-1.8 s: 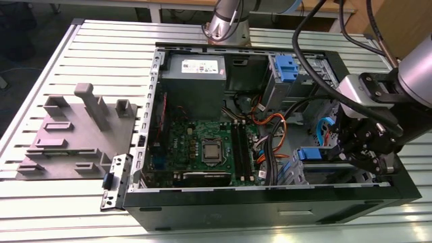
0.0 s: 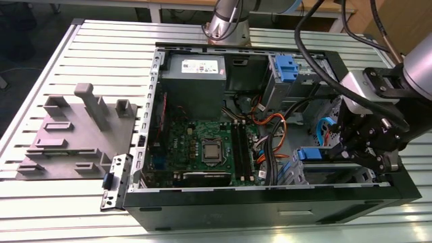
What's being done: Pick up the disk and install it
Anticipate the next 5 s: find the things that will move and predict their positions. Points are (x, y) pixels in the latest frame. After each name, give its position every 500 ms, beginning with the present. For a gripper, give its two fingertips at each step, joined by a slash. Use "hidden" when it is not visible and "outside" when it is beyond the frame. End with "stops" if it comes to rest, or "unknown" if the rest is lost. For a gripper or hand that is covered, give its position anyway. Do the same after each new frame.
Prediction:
gripper: (336, 156)/(337, 156) (339, 153)/(339, 153) (342, 151)/(342, 151) (346, 147)/(346, 147) (347, 145)/(348, 145) (348, 145)/(348, 145) (347, 144)/(347, 144) (346, 142)/(346, 142) stops

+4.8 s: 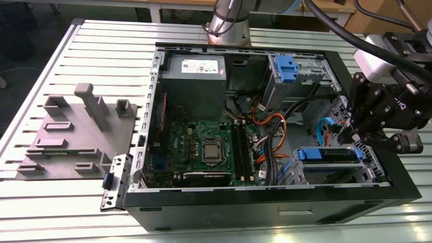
gripper: (346, 141)/(346, 141) (344, 136)/(344, 136) (342, 132)/(342, 132) (342, 130)/(342, 131) (342, 130)/(342, 130) (342, 130)/(342, 130) (340, 132)/(341, 133) (340, 133)/(340, 133) (340, 133)/(340, 134) (338, 128)/(342, 138) (340, 126)/(345, 136)

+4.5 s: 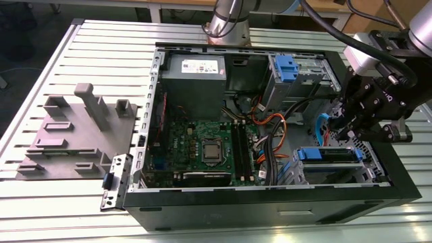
gripper: (338, 128)/(342, 138) (340, 126)/(345, 136) (343, 122)/(348, 132) (341, 117)/(346, 128) (340, 114)/(345, 124) (339, 113)/(343, 123) (337, 114)/(342, 124) (337, 115)/(341, 124) (334, 115)/(338, 124) stops

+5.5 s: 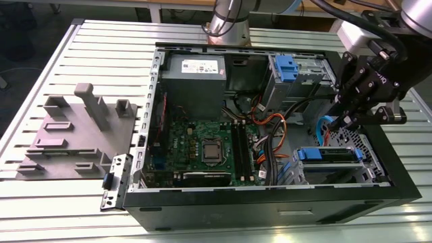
gripper: (334, 116)/(339, 126) (335, 116)/(339, 126) (334, 120)/(339, 130) (334, 121)/(339, 131) (334, 122)/(338, 131) (336, 125)/(337, 128) (336, 125)/(337, 128) (336, 126)/(338, 129) (338, 130)/(340, 133) (340, 135)/(341, 138) (340, 137)/(341, 140)

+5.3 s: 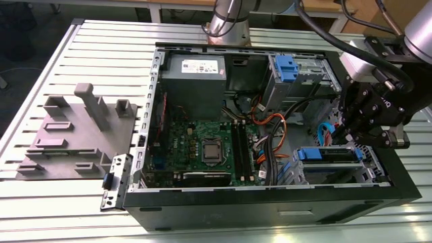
gripper: (339, 139)/(340, 142) (340, 139)/(341, 142) (340, 141)/(342, 144) (340, 143)/(342, 146) (339, 145)/(341, 148) (339, 145)/(340, 148) (338, 146)/(339, 149) stops

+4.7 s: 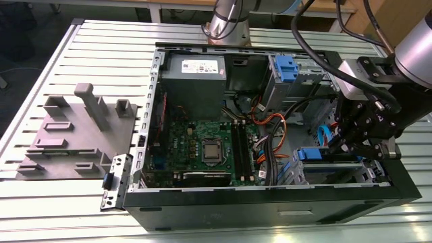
gripper: (336, 148)/(337, 151) (335, 148)/(337, 151) (335, 149)/(337, 152) (335, 149)/(336, 152) (334, 147)/(337, 154) (337, 144)/(340, 151) (341, 140)/(344, 147) (342, 138)/(345, 146) stops

